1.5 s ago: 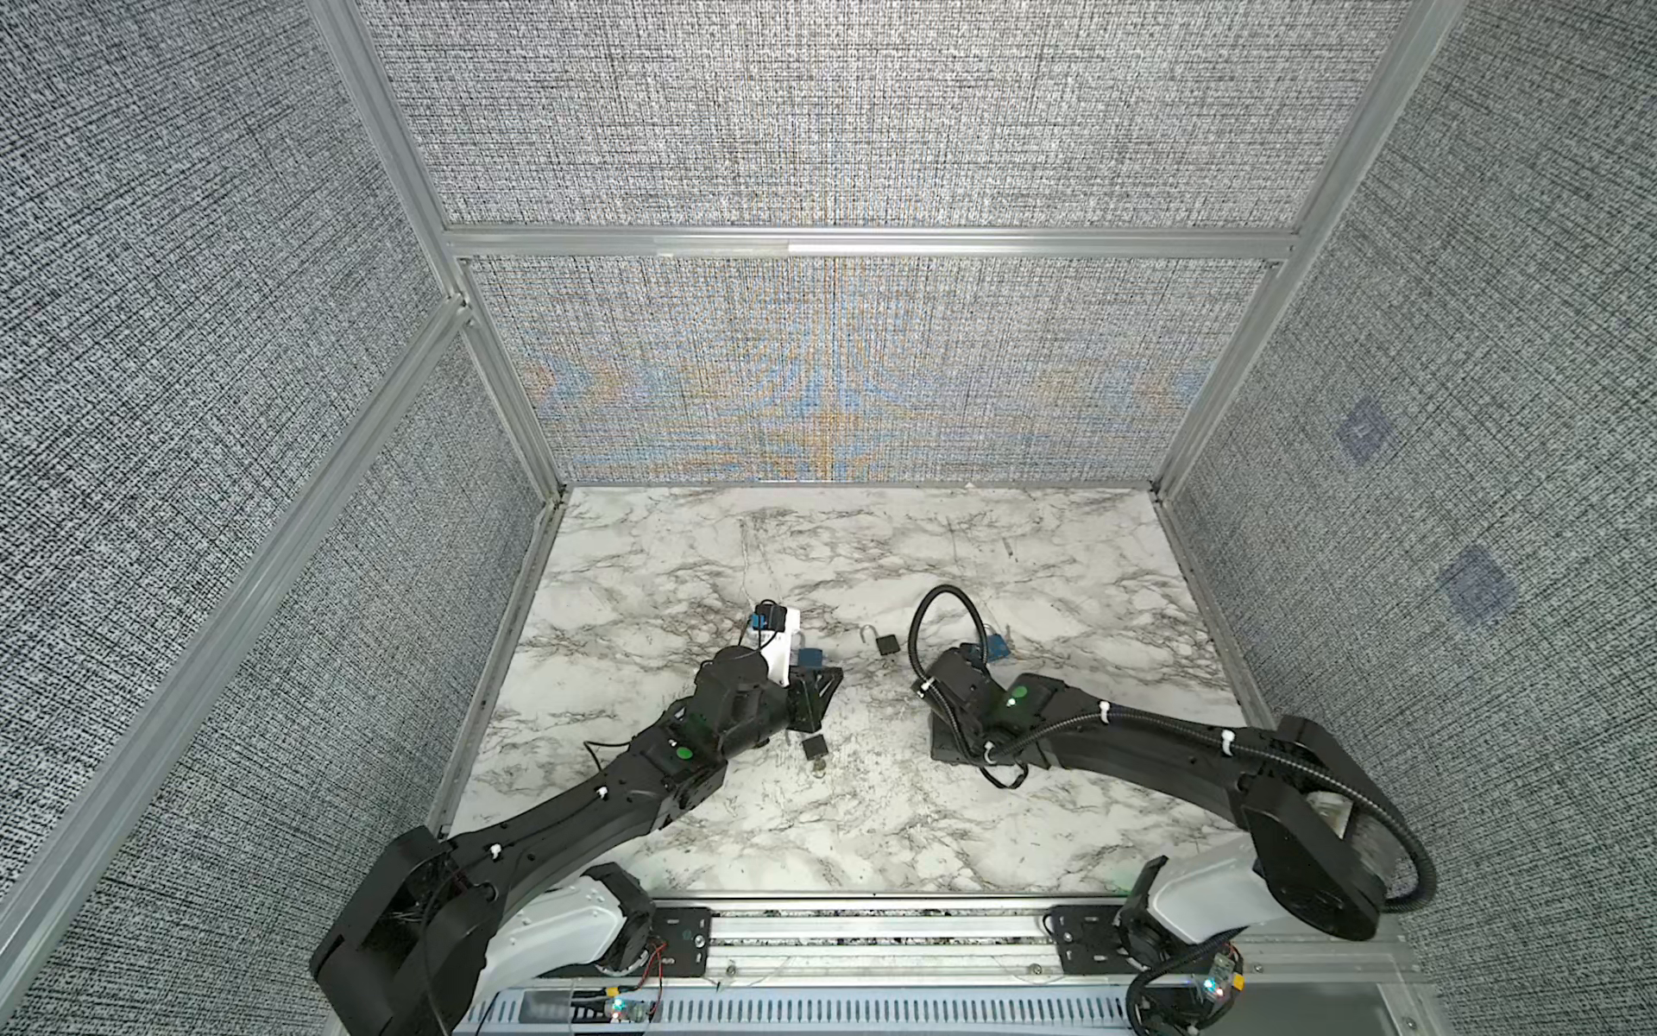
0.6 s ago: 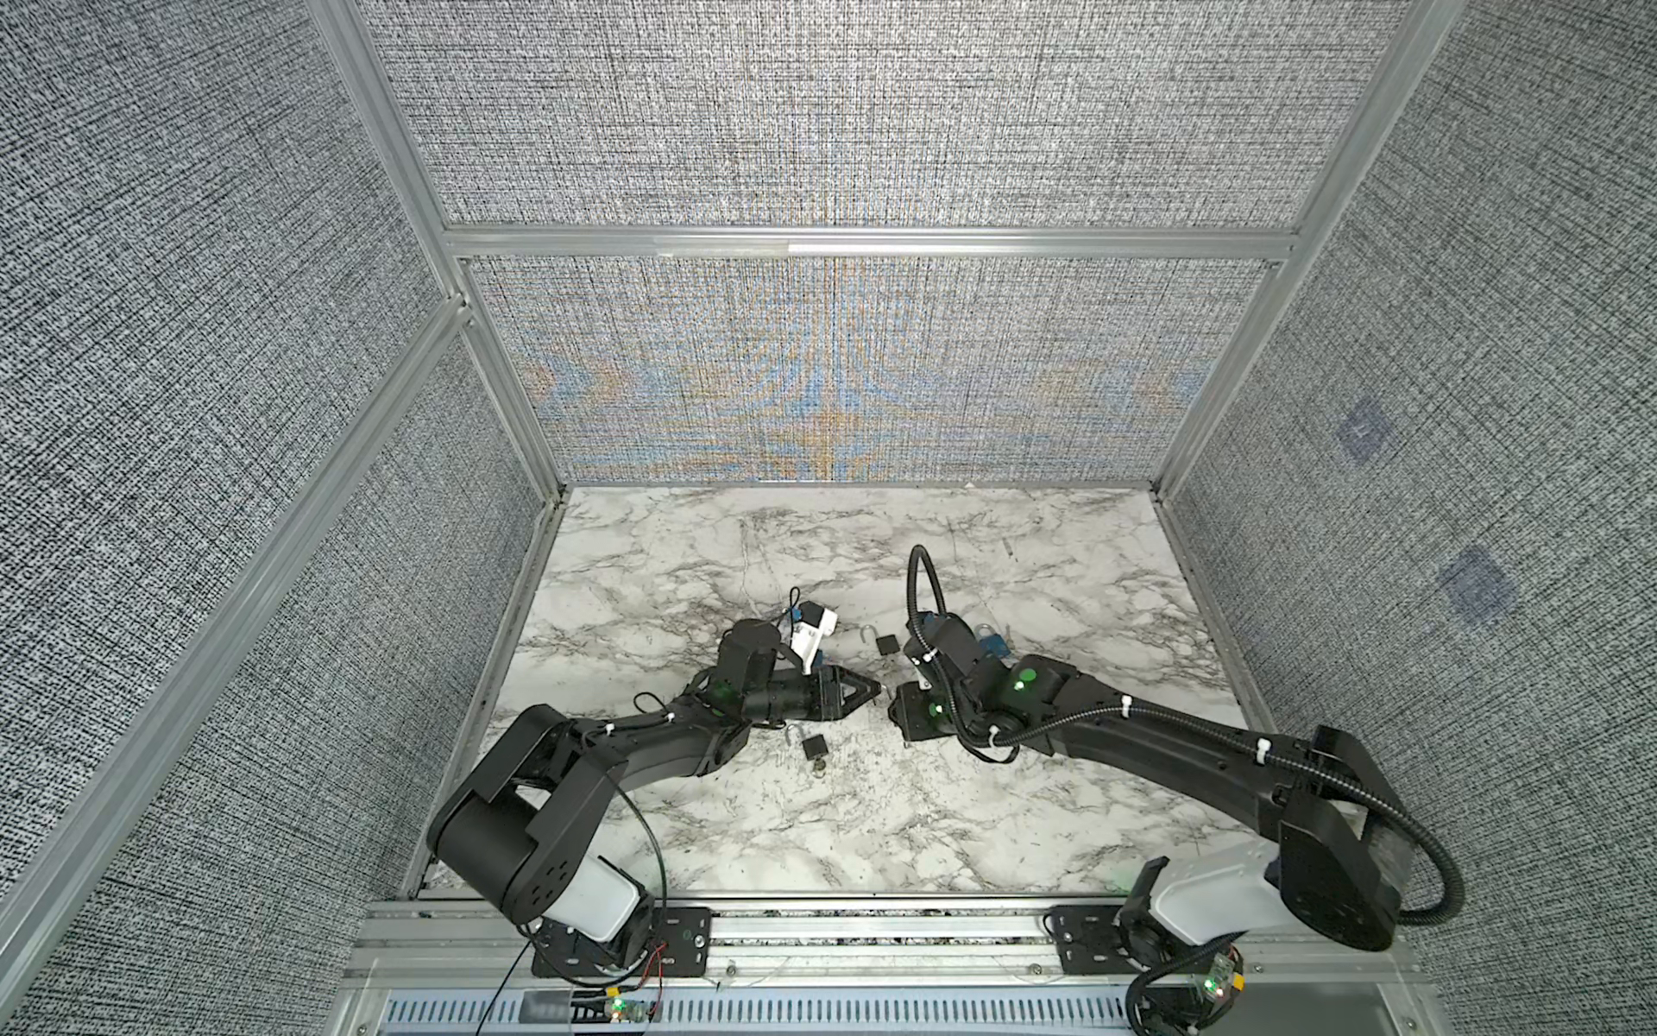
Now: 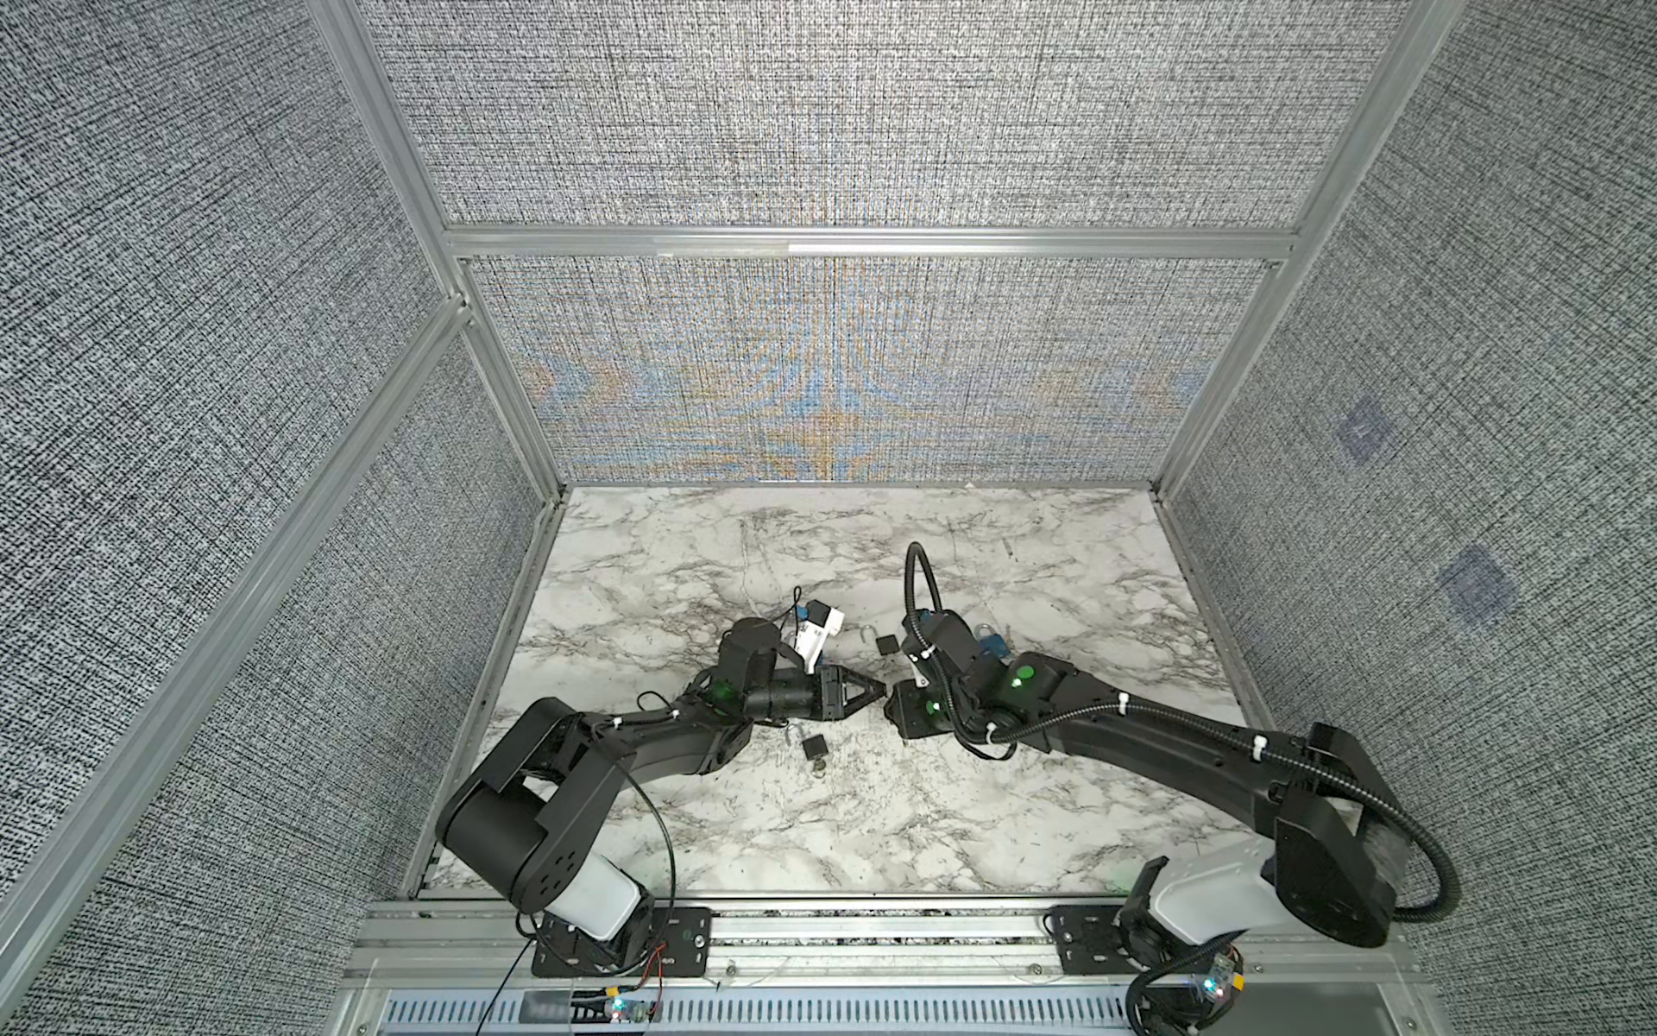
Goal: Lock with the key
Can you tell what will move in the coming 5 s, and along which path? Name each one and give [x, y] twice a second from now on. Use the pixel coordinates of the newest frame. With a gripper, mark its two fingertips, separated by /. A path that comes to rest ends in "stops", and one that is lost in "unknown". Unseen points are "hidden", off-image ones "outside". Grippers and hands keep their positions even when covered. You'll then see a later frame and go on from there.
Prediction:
black padlock: [888, 702] [889, 698] [890, 695] [886, 681] [881, 664] [879, 662] [878, 660] [881, 660] [885, 659] [893, 679] [882, 712]
left gripper: [886, 684]/[886, 689] [884, 679]/[884, 684] [883, 675]/[883, 680] [880, 662]/[880, 667] [875, 646]/[875, 651] [875, 644]/[875, 649] [875, 642]/[875, 647] [878, 642]/[878, 647] [873, 638]/[873, 643] [856, 639]/[856, 644] [870, 668]/[870, 673]
right gripper: [886, 704]/[888, 715] [891, 704]/[891, 714] [897, 704]/[895, 713] [892, 692]/[887, 700] [883, 675]/[876, 682] [881, 671]/[874, 678] [881, 668]/[873, 676] [883, 665]/[875, 673] [886, 664]/[879, 672] [898, 682]/[891, 692] [885, 710]/[882, 723]

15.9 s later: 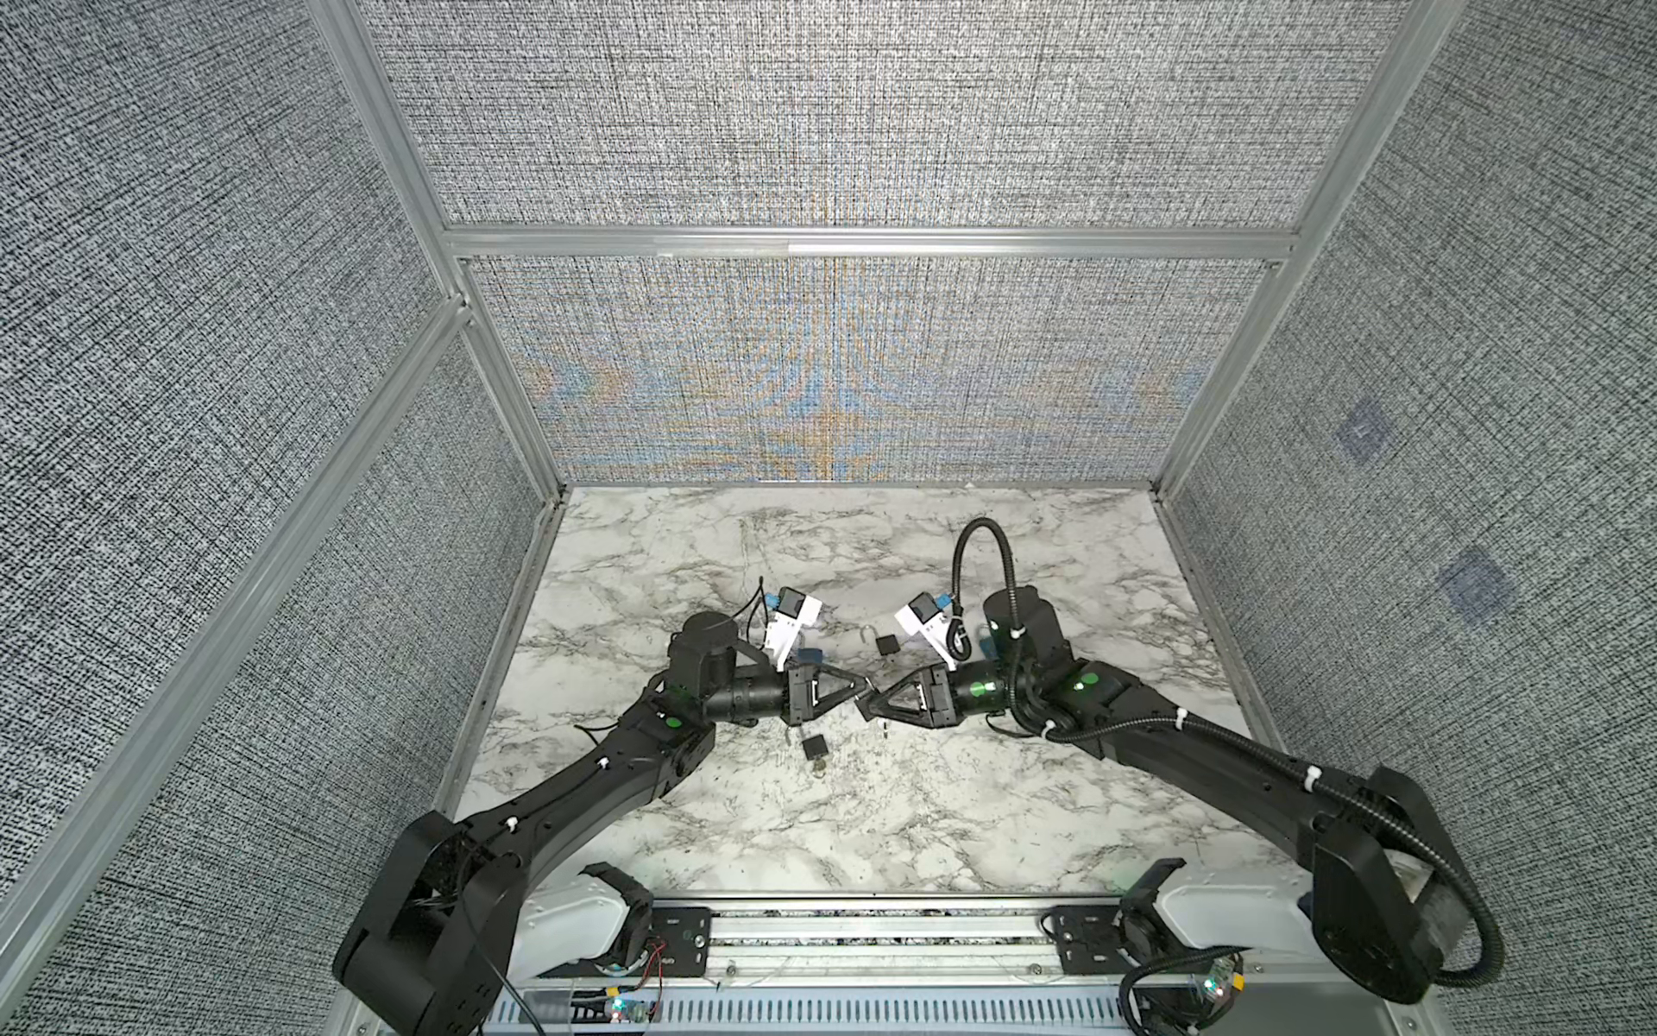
black padlock: [865, 699] [868, 690] [870, 684] [868, 676] [882, 673] [937, 703] [999, 708] stops
small silver key: [880, 725] [882, 714] [883, 707] [886, 712] [930, 705] [1018, 680] [1043, 684] [1043, 684] [1043, 684] [1049, 686] [1043, 699]
left gripper: [867, 679]/[865, 686] [867, 669]/[866, 675] [867, 663]/[867, 668] [865, 656]/[865, 661] [877, 654]/[877, 660] [935, 682]/[935, 688] [998, 687]/[998, 692] [1010, 691]/[1010, 696] [1015, 689]/[1005, 699] [992, 676]/[984, 686] [973, 642]/[973, 650]
right gripper: [870, 699]/[870, 712] [876, 701]/[876, 711] [880, 702]/[880, 710] [883, 711]/[885, 719] [930, 710]/[930, 718] [1017, 678]/[1017, 686] [1041, 684]/[1041, 692] [1041, 684]/[1041, 692] [1041, 686]/[1041, 694] [1049, 686]/[1049, 694] [1043, 699]/[1043, 707]

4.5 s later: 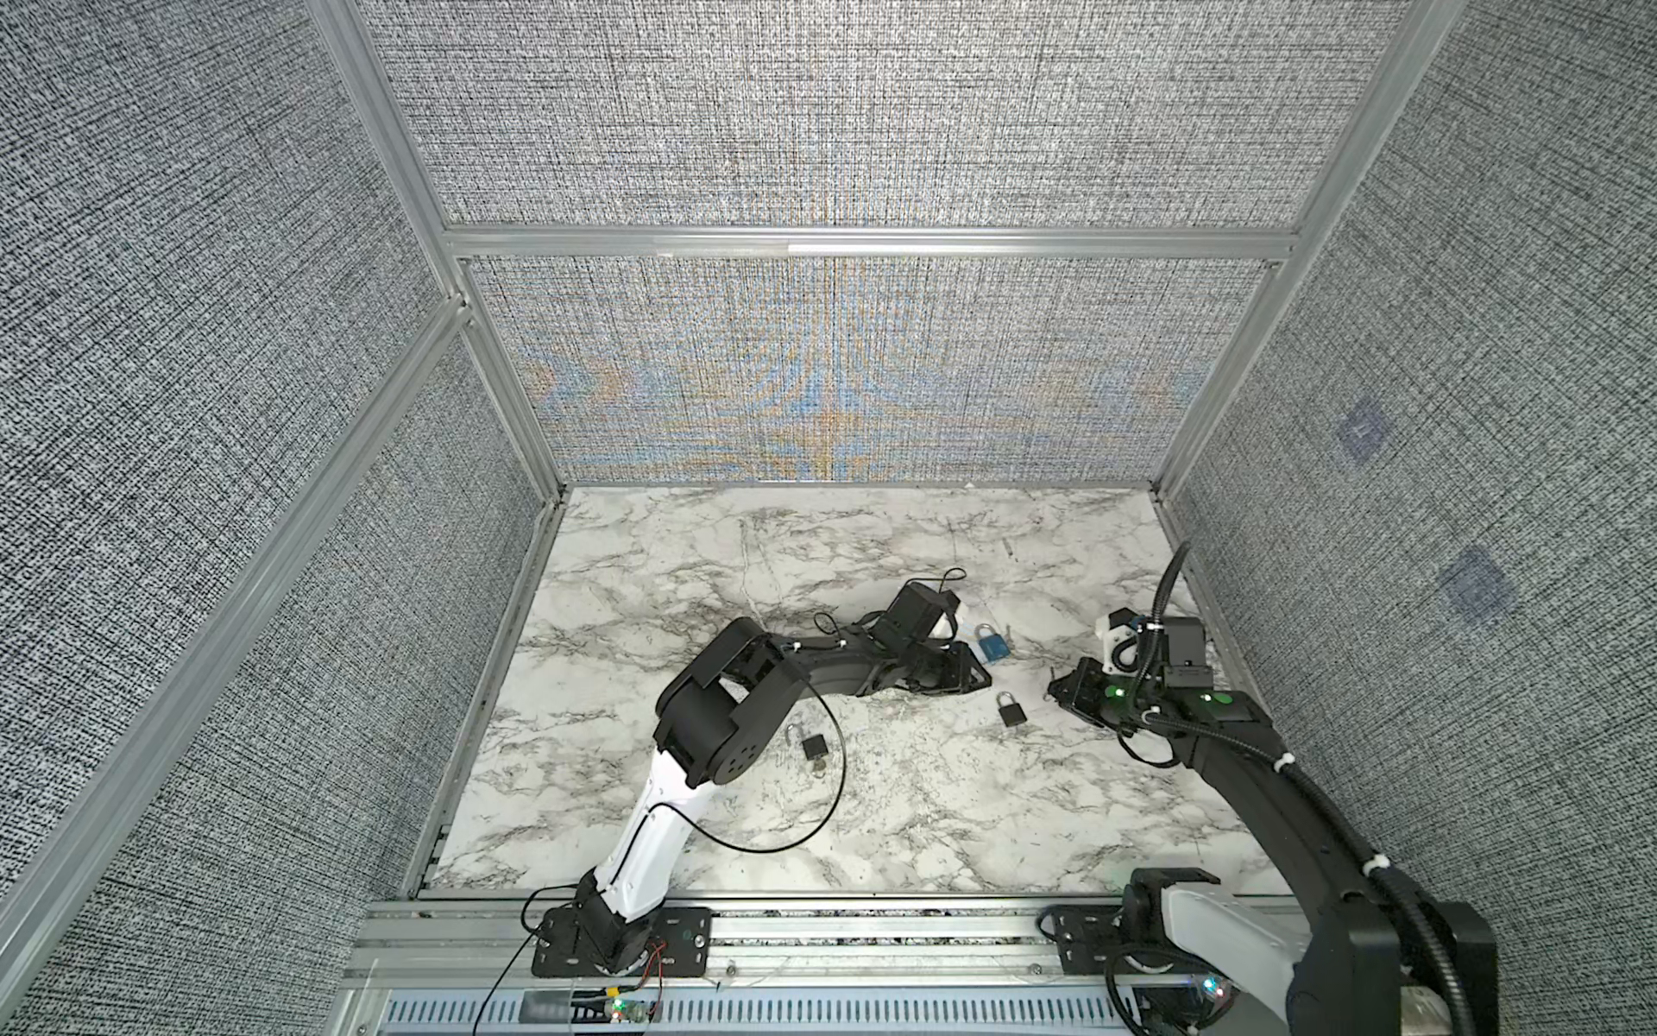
left gripper: [992, 676]/[984, 686] [973, 642]/[973, 650] [950, 640]/[950, 645] [948, 635]/[948, 641] [924, 629]/[925, 635] [847, 629]/[849, 637] [819, 636]/[821, 643] [807, 641]/[810, 647] stops
right gripper: [1049, 686]/[1049, 694] [1043, 699]/[1043, 707] [1033, 702]/[1033, 710] [1029, 698]/[1031, 710] [1013, 677]/[1013, 690] [939, 642]/[941, 659] [883, 628]/[890, 649] [873, 635]/[878, 652] stops

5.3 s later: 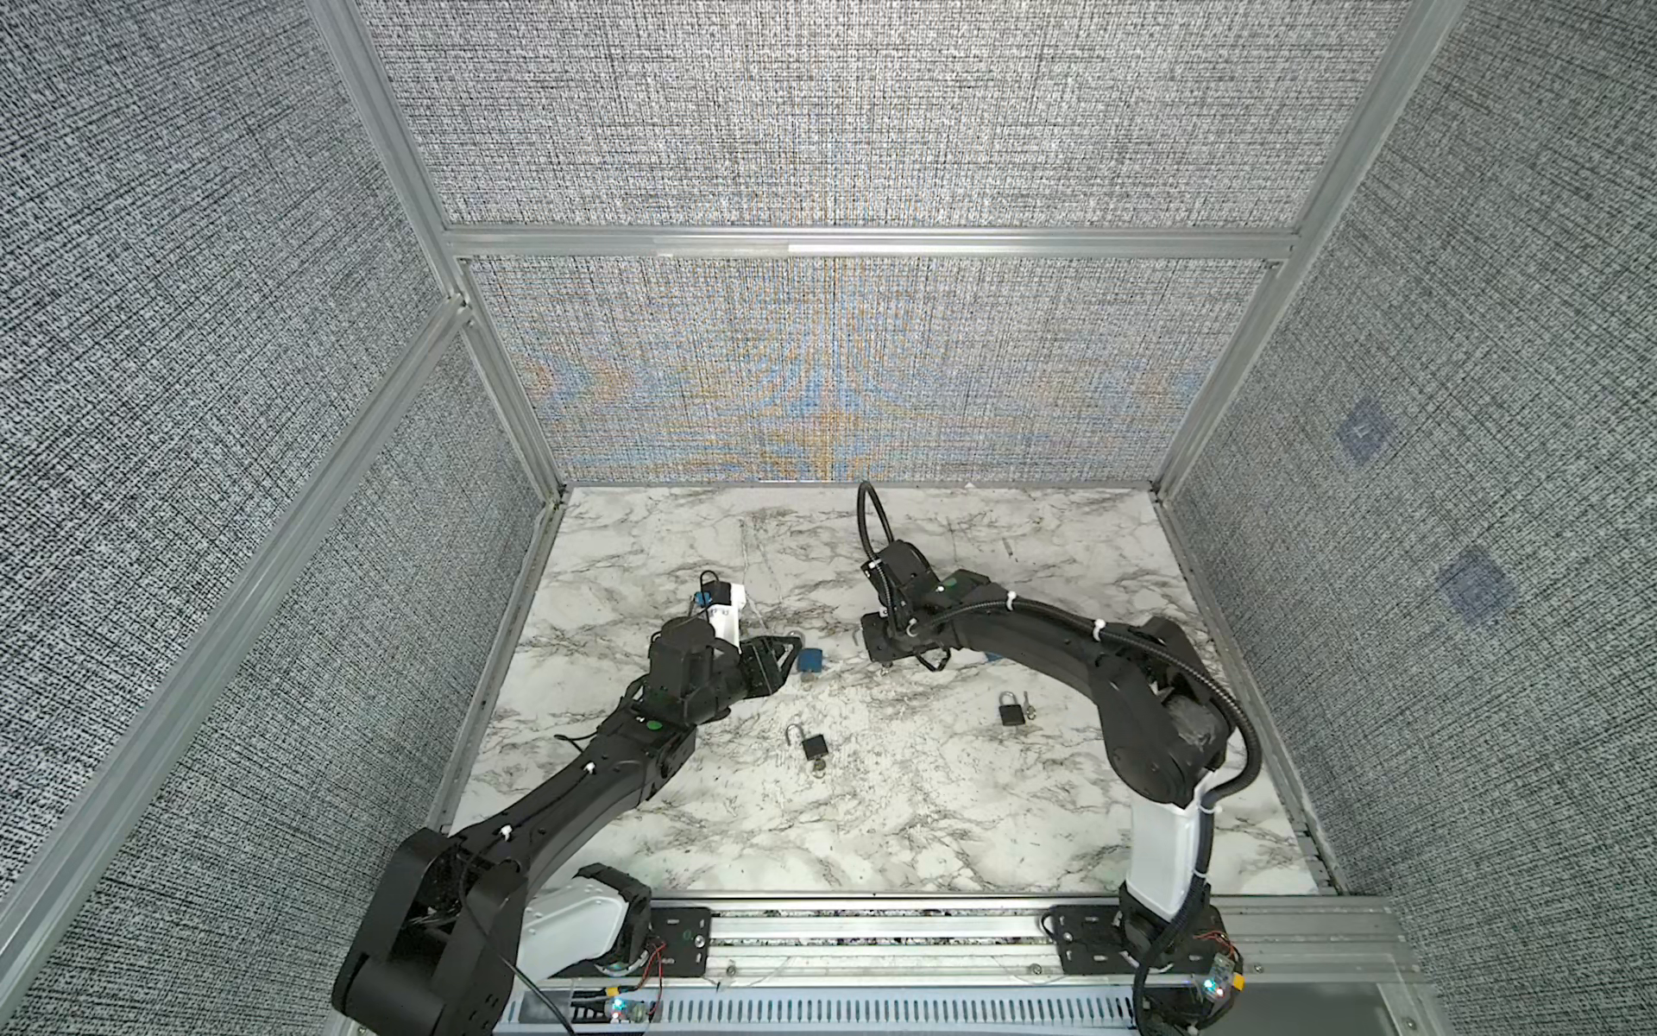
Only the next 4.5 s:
left gripper: [800, 637]/[803, 642] [825, 639]/[825, 647] [833, 640]/[833, 645] [834, 637]/[834, 645] [832, 637]/[832, 643] [828, 631]/[828, 636] [822, 621]/[823, 626] [816, 611]/[818, 616] stops
right gripper: [867, 640]/[873, 650] [849, 649]/[852, 659] [842, 650]/[845, 660] [837, 652]/[839, 663] [834, 653]/[837, 663] [835, 653]/[836, 663] [837, 654]/[835, 663] [839, 655]/[834, 663] [831, 647]/[826, 655] [829, 644]/[822, 651]

